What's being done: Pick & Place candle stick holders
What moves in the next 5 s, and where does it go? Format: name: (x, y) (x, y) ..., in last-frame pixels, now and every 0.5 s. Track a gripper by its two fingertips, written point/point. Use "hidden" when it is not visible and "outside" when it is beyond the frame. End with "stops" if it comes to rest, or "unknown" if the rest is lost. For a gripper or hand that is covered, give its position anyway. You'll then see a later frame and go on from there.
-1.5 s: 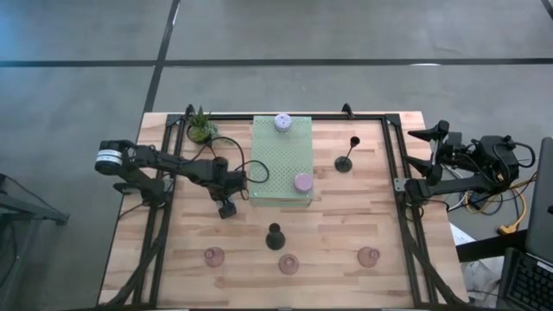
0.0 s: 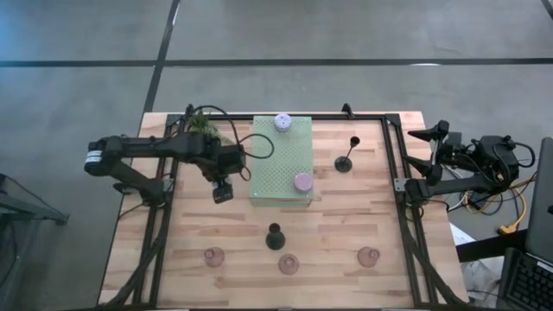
robot's left gripper: (226, 176)/(229, 191) (248, 172)/(249, 188) (260, 173)/(259, 190) (262, 174)/(261, 190) (263, 174)/(262, 192) (264, 173)/(263, 191) (264, 172)/(263, 191) (262, 169)/(261, 191) (257, 156)/(258, 180) (234, 138)/(241, 162) (221, 138)/(232, 157)

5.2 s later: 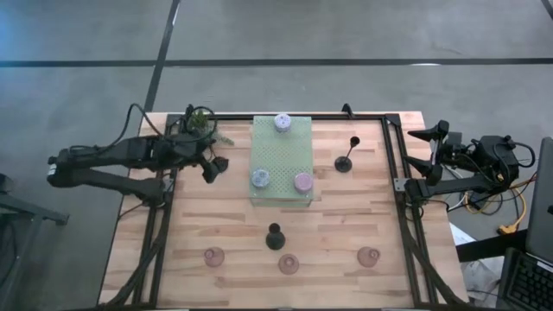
black candlestick holder: (216, 155) (216, 155) (216, 155) (216, 155) (216, 155) (217, 154) (220, 140) (235, 125) (257, 113) (260, 112) (262, 111)
robot's left gripper: (216, 140)/(228, 158) (198, 145)/(216, 158) (198, 149)/(216, 159) (200, 144)/(219, 151) (209, 141)/(222, 147) (218, 146)/(219, 146) (225, 130)/(225, 131) (245, 118)/(245, 119) (264, 106)/(264, 107) (267, 103)/(267, 103) (269, 103)/(269, 104)

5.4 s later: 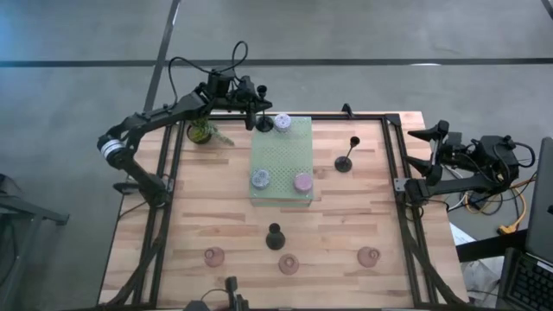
robot's left gripper: (271, 104)/(271, 105) (270, 103)/(271, 106) (260, 101)/(263, 111) (229, 114)/(232, 123) (219, 132)/(223, 141) (224, 141)/(228, 150) (227, 149)/(230, 156) (231, 167)/(231, 171) stops
robot's right gripper: (401, 156)/(406, 134) (401, 156)/(406, 134) (401, 156)/(406, 134) (401, 156)/(406, 134) (401, 156)/(406, 134) (402, 155)/(408, 130) (425, 139)/(424, 114) (365, 155)/(378, 137) (358, 157)/(374, 146) (355, 160)/(371, 148) (349, 160)/(364, 151)

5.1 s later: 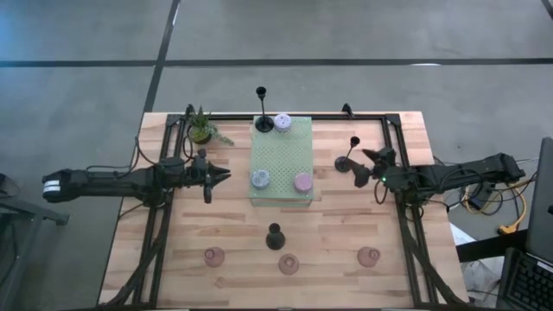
black candlestick holder: (347, 155) (347, 155) (347, 155) (347, 155) (347, 155) (344, 138) (340, 116) (317, 108) (311, 110) (305, 111) (304, 111)
robot's right gripper: (347, 159)/(361, 150) (345, 161)/(360, 150) (346, 159)/(363, 149) (340, 155)/(357, 146) (342, 148)/(348, 145) (341, 133)/(341, 133) (335, 104)/(335, 104) (311, 97)/(311, 97) (301, 99)/(301, 99) (300, 102)/(300, 102) (297, 102)/(297, 102)

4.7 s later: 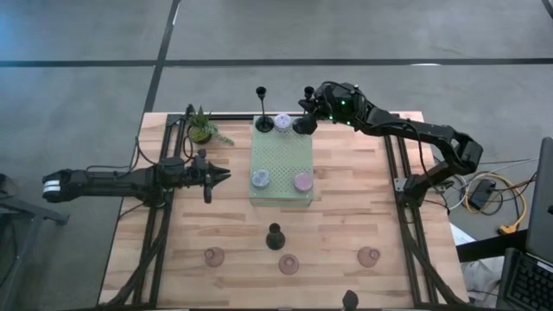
robot's right gripper: (299, 102)/(299, 102) (297, 102)/(297, 102) (296, 105)/(299, 101) (299, 107)/(307, 97) (324, 119)/(330, 109) (346, 160)/(346, 151) (339, 196)/(339, 190) (306, 222)/(306, 216) (287, 237)/(287, 226) (275, 239)/(275, 230) (272, 233)/(272, 229)

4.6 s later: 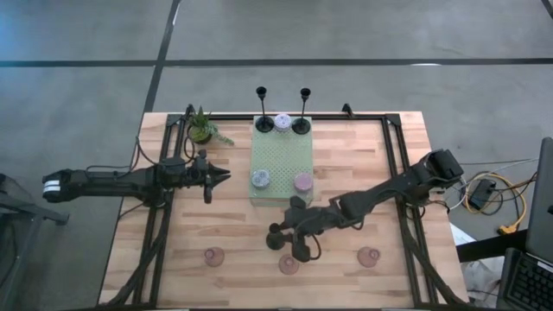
black candlestick holder: (275, 237) (275, 227) (276, 217) (276, 206) (277, 193) (278, 180) (280, 172) stops
robot's right gripper: (275, 238)/(275, 231) (272, 232)/(272, 229) (270, 225)/(270, 225) (273, 198)/(273, 198) (277, 174)/(277, 174) (277, 168)/(277, 168) (279, 161)/(279, 161) (280, 161)/(280, 161) (284, 161)/(284, 161) (282, 163)/(282, 163) (280, 165)/(280, 165)

